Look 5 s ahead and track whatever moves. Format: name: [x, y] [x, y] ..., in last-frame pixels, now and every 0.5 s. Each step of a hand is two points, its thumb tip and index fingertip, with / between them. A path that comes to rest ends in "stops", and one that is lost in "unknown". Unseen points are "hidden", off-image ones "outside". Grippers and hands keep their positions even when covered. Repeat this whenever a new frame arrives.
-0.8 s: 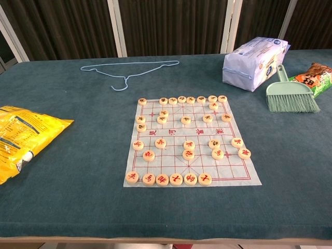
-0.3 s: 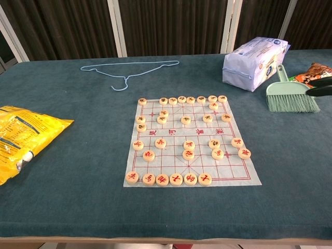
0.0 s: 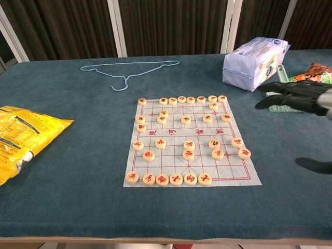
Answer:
round wooden xiangqi piece with red horse character: [149, 179] [149, 179] [149, 179] [149, 179] [149, 180] [150, 180] [150, 176] [145, 164] [133, 149] [132, 152] [133, 156]
five-fingered robot hand: [295, 160]/[255, 107] [213, 176]/[190, 144] [165, 184]/[153, 162] [155, 186]/[147, 167] [152, 188]/[145, 173] [148, 189]/[144, 176] [148, 184]/[144, 172] [143, 171]/[140, 160] [130, 155]/[129, 145] [129, 158]/[128, 148] [131, 157]/[126, 142]

